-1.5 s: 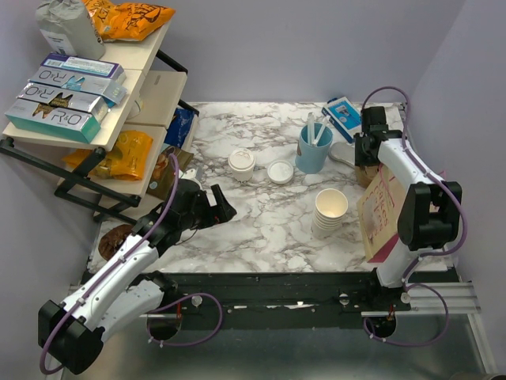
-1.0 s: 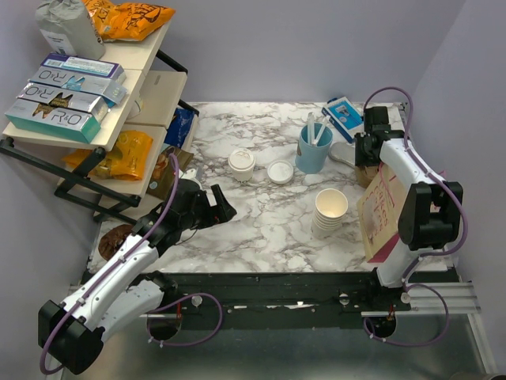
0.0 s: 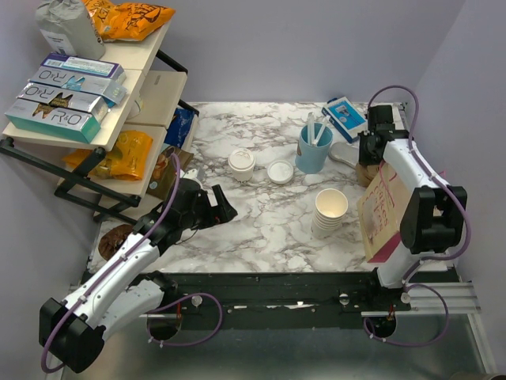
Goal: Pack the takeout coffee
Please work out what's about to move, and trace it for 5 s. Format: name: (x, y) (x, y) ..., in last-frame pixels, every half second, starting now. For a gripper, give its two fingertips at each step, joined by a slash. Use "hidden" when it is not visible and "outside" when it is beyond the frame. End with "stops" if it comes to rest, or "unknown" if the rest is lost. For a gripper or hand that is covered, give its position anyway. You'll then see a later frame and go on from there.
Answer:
brown pulp cup carrier: (376, 168) (375, 167) (374, 166) (370, 164) (363, 163) hidden hidden (263, 161) (244, 188) (224, 216) (215, 226)
stack of pulp cup carriers: (376, 171) (375, 170) (374, 170) (370, 169) (361, 169) (347, 166) stops
robot's left gripper: (214, 217)/(236, 212) (215, 218)/(237, 212) (215, 217)/(237, 211) (216, 216)/(237, 211) (216, 217)/(238, 211) (216, 216)/(237, 211) (214, 219)/(235, 213) (194, 217)/(216, 208) (173, 232)/(195, 219) (176, 235)/(198, 222) (177, 236)/(199, 223)
robot's right gripper: (365, 163)/(368, 163) (359, 164)/(362, 164) (359, 163)/(361, 163) (371, 152)/(373, 152) (375, 145)/(375, 145) (373, 111)/(373, 111) (378, 100)/(378, 100) (288, 142)/(288, 142) (241, 215)/(241, 215) (222, 237)/(222, 237) (221, 240)/(232, 212)

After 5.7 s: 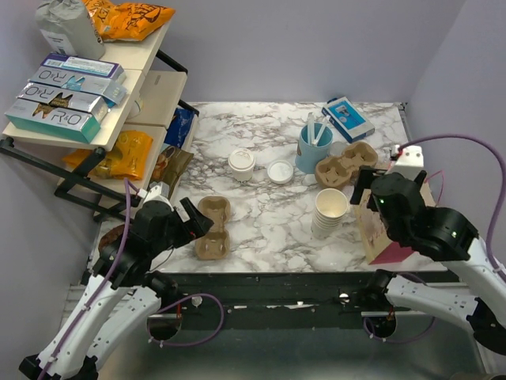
tan and pink paper bag: (395, 212) (395, 212) (401, 184) (392, 146) (350, 104) (283, 132) (262, 189) (275, 211) (270, 215) stops
robot's left gripper: (190, 231)/(212, 221) (193, 228)/(216, 219) (194, 228)/(216, 219) (194, 227)/(217, 218) (195, 226)/(218, 218) (188, 226)/(210, 216) (182, 233)/(205, 221) (185, 238)/(208, 225) (188, 238)/(209, 224) (192, 246)/(208, 235) (203, 241)/(205, 240)
robot's right gripper: (358, 181)/(392, 184) (371, 185)/(402, 191) (392, 187)/(392, 187) (439, 130)/(439, 130) (335, 84)/(335, 84) (278, 119)/(278, 119) (261, 167)/(261, 167) (264, 192)/(264, 192) (236, 195)/(260, 184) (248, 170)/(278, 153) (269, 191)/(294, 174)

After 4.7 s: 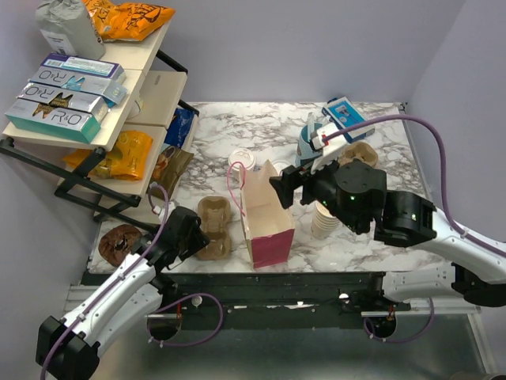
brown pulp cup carrier: (213, 228) (213, 222) (206, 190) (211, 163) (256, 166) (272, 202) (279, 206) (283, 206) stops
tan and pink paper bag: (267, 215) (267, 215) (275, 215) (282, 215) (284, 215) (290, 215) stops
robot's left gripper: (196, 248)/(208, 240) (205, 238)/(205, 238) (202, 211)/(202, 211) (201, 183)/(201, 183) (246, 191)/(246, 191) (249, 223)/(249, 223) (265, 226)/(265, 226) (268, 222)/(268, 222) (263, 219)/(263, 219) (263, 222)/(263, 222) (273, 222)/(273, 222)
robot's right gripper: (271, 177)/(300, 161) (268, 192)/(285, 181) (294, 184)/(294, 184) (294, 185)/(294, 185) (299, 183)/(299, 183) (309, 183)/(309, 183) stops

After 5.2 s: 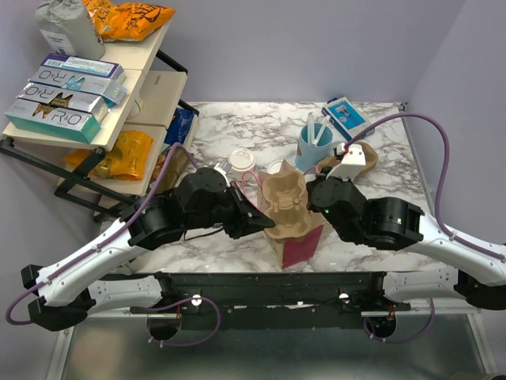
brown pulp cup carrier: (286, 206) (275, 207) (281, 207) (287, 207) (292, 209) (294, 208) (288, 204) (285, 201) (284, 201) (284, 203) (282, 209)
tan and pink paper bag: (291, 215) (289, 215) (290, 215) (290, 215) (293, 215) (294, 214) (292, 212) (288, 210) (284, 208) stops
robot's left gripper: (274, 223)/(274, 223) (263, 224)/(263, 224) (278, 217)/(278, 217) (278, 217)/(278, 217) (278, 227)/(278, 227) (281, 226)/(281, 226) (281, 222)/(281, 222) (274, 215)/(274, 215) (272, 206)/(272, 206) (274, 215)/(274, 215) (266, 220)/(275, 217)

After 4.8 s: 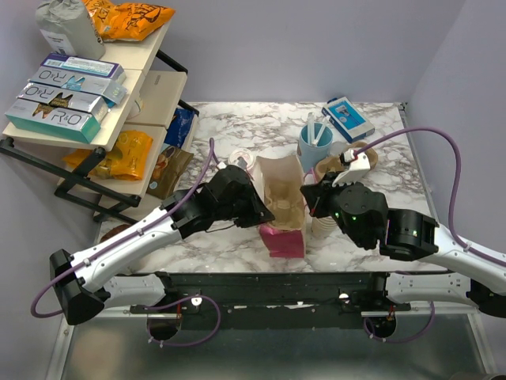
brown pulp cup carrier: (283, 206) (281, 214) (285, 217) (289, 218) (289, 218) (289, 218) (287, 219) (286, 221) hidden hidden (284, 222)
tan and pink paper bag: (281, 207) (281, 207) (284, 208) (290, 209) (292, 209) (290, 209) stops
robot's left gripper: (270, 218)/(273, 217) (266, 220)/(281, 216) (266, 210)/(289, 207) (242, 198)/(269, 195) (258, 198)/(280, 197) (271, 199)/(272, 199) (268, 201)/(268, 201) stops
robot's right gripper: (303, 186)/(303, 186) (303, 186)/(303, 186) (303, 186)/(303, 186) (303, 187)/(317, 184) (298, 175)/(302, 172) (276, 189)/(276, 189) (277, 207)/(277, 207) (278, 216)/(278, 216) (269, 221)/(269, 221) (268, 219)/(268, 219) (276, 203)/(277, 203)

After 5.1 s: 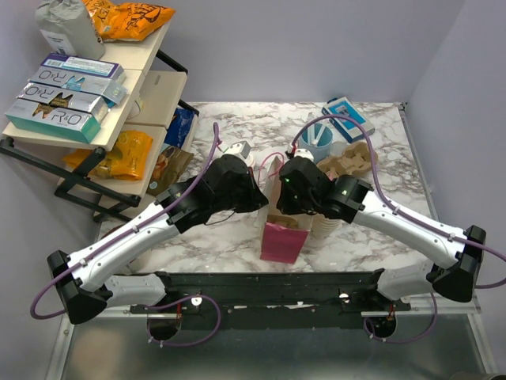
brown pulp cup carrier: (284, 222) hidden hidden (274, 218) (268, 213) (262, 217) (258, 220) (255, 218) (250, 214) (249, 206) (249, 198)
tan and pink paper bag: (287, 210) (284, 210) (281, 210) (276, 204) (272, 196) (267, 203) (262, 208) (259, 206) (256, 204) (252, 199) (249, 192)
white lidded coffee cup: (242, 165) (242, 165) (242, 165) (242, 165) (242, 165) (242, 165) (242, 165) (242, 165) (242, 165) (244, 154) (248, 138)
robot's left gripper: (267, 200)/(267, 200) (266, 203)/(266, 203) (262, 200)/(262, 200) (253, 197)/(253, 197) (250, 194)/(250, 194) (252, 194)/(252, 194) (245, 205)/(245, 205) (245, 197)/(245, 197) (244, 200)/(244, 200) (243, 212)/(243, 212) (233, 213)/(233, 213)
robot's right gripper: (278, 205)/(279, 205) (271, 219)/(271, 219) (269, 210)/(274, 209) (274, 188)/(291, 177) (308, 187)/(319, 165) (304, 182)/(322, 168) (269, 196)/(296, 189) (273, 197)/(293, 191) (286, 193)/(286, 193) (274, 190)/(274, 190) (282, 184)/(282, 184)

